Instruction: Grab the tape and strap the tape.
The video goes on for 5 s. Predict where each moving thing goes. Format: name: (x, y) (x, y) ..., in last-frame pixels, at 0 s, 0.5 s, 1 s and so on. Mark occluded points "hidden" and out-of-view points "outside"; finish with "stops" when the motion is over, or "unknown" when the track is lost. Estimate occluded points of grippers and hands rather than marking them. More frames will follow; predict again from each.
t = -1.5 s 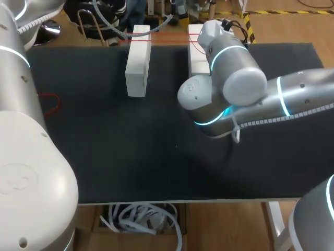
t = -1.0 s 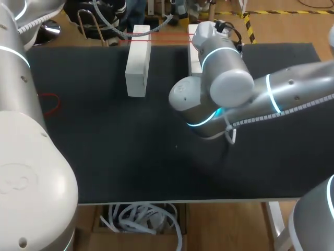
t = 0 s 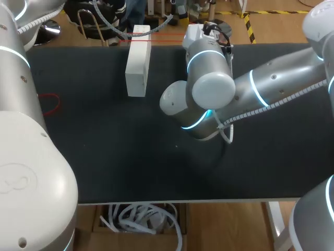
robot's right gripper: (207, 27) (204, 26) (204, 25) (205, 25) (204, 23) (203, 25) (203, 25) (201, 25) (199, 26) stops

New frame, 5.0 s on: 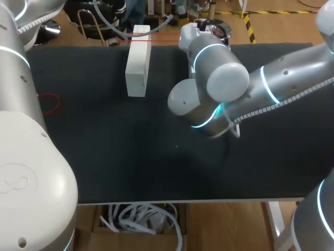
robot's right gripper: (196, 25) (195, 24) (195, 23) (193, 24) (193, 24) (193, 24) (196, 24) (200, 28) (210, 27) (224, 26) (242, 24)

